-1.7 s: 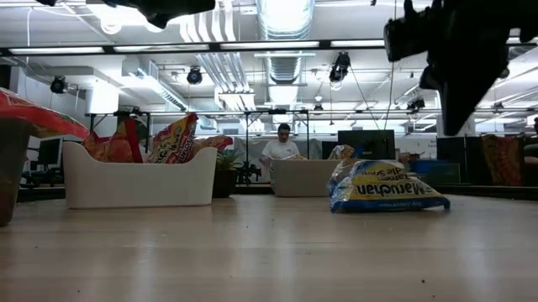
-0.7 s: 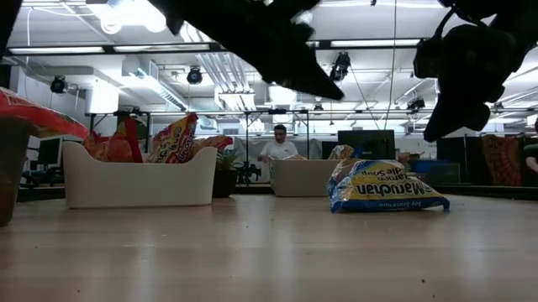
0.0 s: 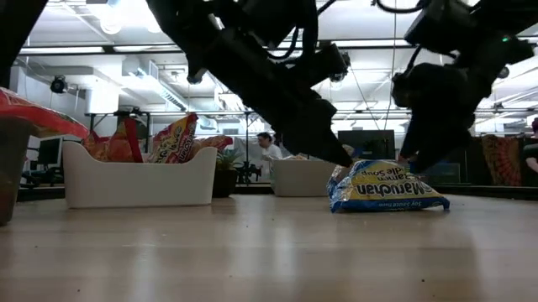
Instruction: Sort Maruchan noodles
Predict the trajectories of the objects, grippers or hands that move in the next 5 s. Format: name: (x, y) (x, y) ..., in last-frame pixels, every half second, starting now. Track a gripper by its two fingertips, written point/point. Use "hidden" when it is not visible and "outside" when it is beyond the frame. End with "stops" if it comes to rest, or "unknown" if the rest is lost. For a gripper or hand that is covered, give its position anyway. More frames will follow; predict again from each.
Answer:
blue and yellow Maruchan noodle packet: (383, 186) (380, 186) (377, 186) (372, 172) (349, 138) (321, 111) (305, 120) (301, 146) (302, 149) (302, 152) (304, 156)
robot's left gripper: (349, 162)/(349, 162) (342, 184)/(342, 184) (341, 193)/(341, 193) (326, 180)/(326, 180) (293, 73)/(293, 73) (248, 29)/(248, 29) (241, 19)/(241, 19) (238, 21)/(238, 21) (235, 19)/(235, 19) outside outside
robot's right gripper: (403, 156)/(412, 171) (387, 175)/(390, 195) (365, 184)/(365, 202) (365, 155)/(365, 157) (352, 118)/(352, 119) (315, 87)/(315, 88) (299, 96)/(299, 96) (301, 138)/(302, 138) (312, 139)/(316, 141) (287, 111)/(290, 112) (284, 141)/(284, 141)

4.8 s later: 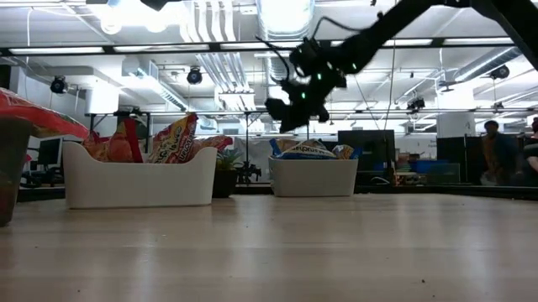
blue and yellow Maruchan noodle packet: (303, 154) (305, 159) (308, 163) stops
robot's left gripper: outside outside outside outside outside (173, 21)/(173, 21) (131, 15)/(131, 15) (122, 31)/(122, 31) (131, 62)/(131, 62) (132, 66)/(132, 66) (132, 67)/(132, 67)
robot's right gripper: (282, 129)/(282, 129) (294, 155)/(294, 155) (283, 147)/(283, 147) (285, 144)/(285, 144) (287, 164)/(287, 164) (283, 107)/(283, 107) (365, 61)/(365, 61) (416, 35)/(416, 35) (418, 54)/(418, 55) (417, 102)/(417, 102) (417, 103)/(417, 104)

